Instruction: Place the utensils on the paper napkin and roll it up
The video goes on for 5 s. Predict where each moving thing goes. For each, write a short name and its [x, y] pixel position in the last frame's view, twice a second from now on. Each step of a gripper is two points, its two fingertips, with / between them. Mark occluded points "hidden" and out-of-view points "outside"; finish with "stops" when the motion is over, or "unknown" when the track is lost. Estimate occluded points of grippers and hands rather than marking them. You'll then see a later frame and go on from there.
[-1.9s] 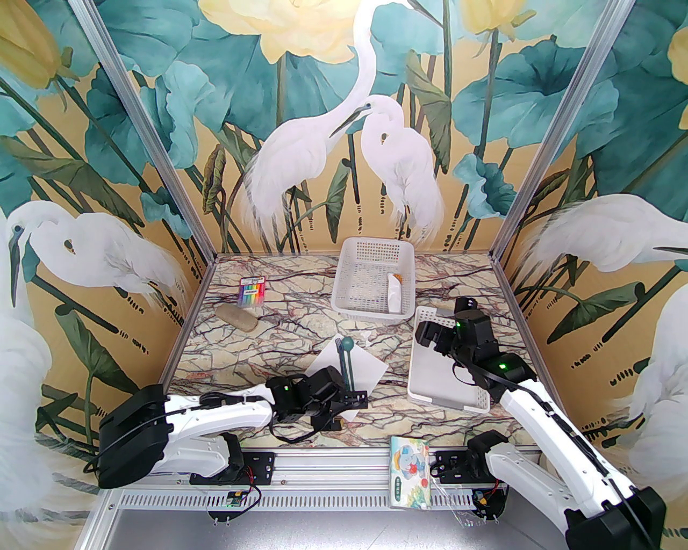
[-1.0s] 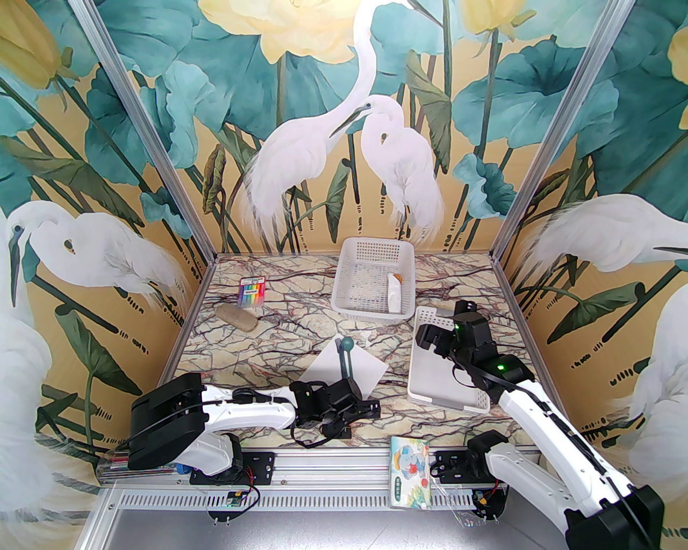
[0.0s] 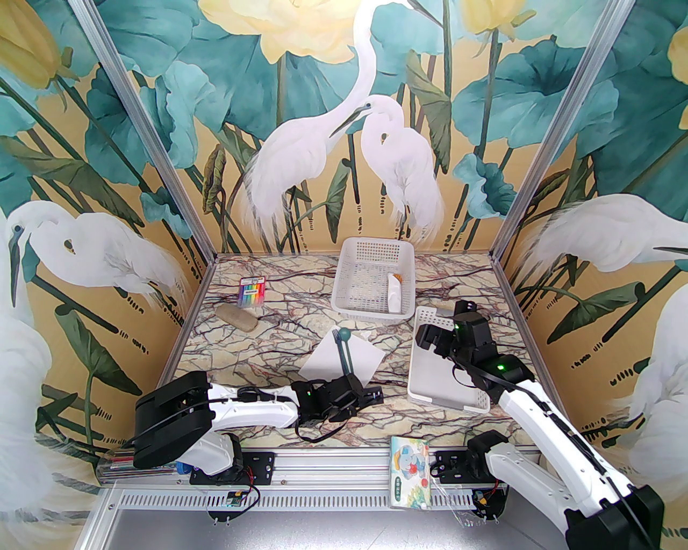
left gripper: [353, 414]/[351, 410] [352, 411]/[351, 407] [352, 408]/[350, 405] [356, 405]/[354, 401] [357, 398]/[354, 394] [356, 388]/[353, 384] [353, 380]/[349, 376] [355, 377]/[351, 373] stops
right gripper: [416, 342]/[419, 330] [412, 342]/[415, 330] [408, 342]/[410, 330] [402, 344]/[404, 333] [398, 348]/[399, 338] [398, 350]/[398, 339] [387, 358]/[387, 347] [374, 374]/[374, 363] [370, 378]/[370, 367] stops

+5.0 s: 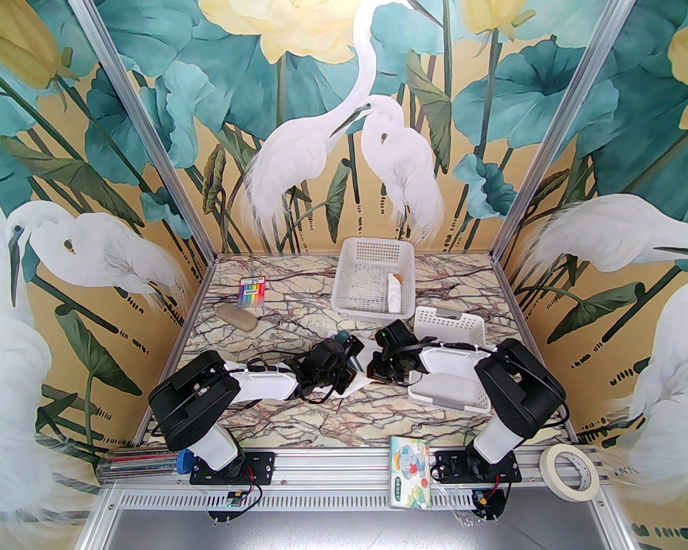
left gripper: [356, 374]/[353, 370] [358, 376]/[351, 367] [356, 371]/[349, 358] [345, 371]/[340, 357] [343, 380]/[339, 369] [345, 385]/[343, 375] [349, 389]/[346, 378] [351, 391]/[349, 381] [355, 389]/[353, 379] [361, 387]/[358, 377] [363, 391]/[361, 381]

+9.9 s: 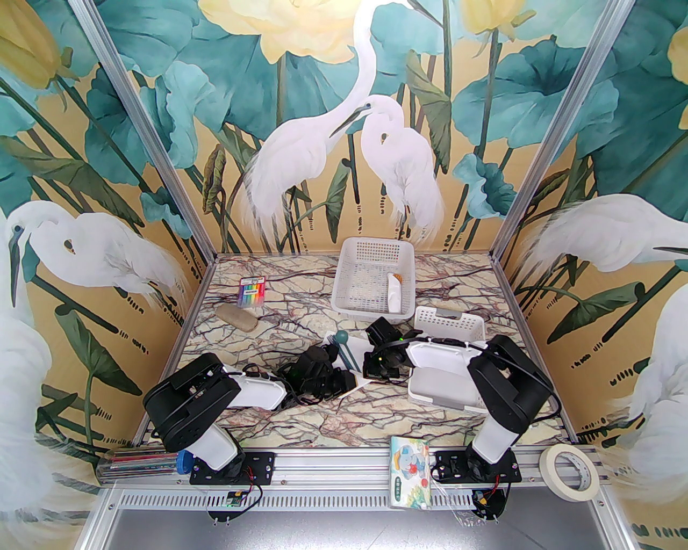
white basket with grey handles: [449, 360] [449, 360] [449, 360] [449, 360] [454, 359] [467, 358] [476, 357] stops
right gripper: [363, 376]/[363, 365] [364, 377]/[364, 366] [364, 379]/[364, 368] [365, 380]/[365, 370] [378, 377]/[378, 367] [401, 371]/[400, 362] [407, 369]/[407, 360] [387, 368]/[387, 359] [375, 364]/[375, 355] [368, 360]/[367, 351] [364, 361]/[363, 354]

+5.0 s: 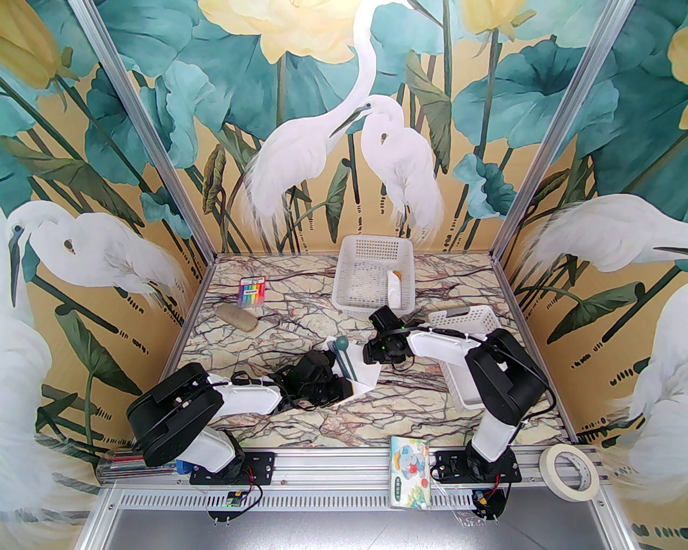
right gripper: [364, 361]/[363, 354] [360, 365]/[359, 359] [356, 366]/[355, 361] [358, 363]/[357, 359] [361, 362]/[361, 358] [359, 365]/[359, 360] [355, 368]/[354, 364] [349, 372]/[349, 367] [356, 372]/[355, 366] [357, 375]/[356, 368] [358, 377]/[357, 370]

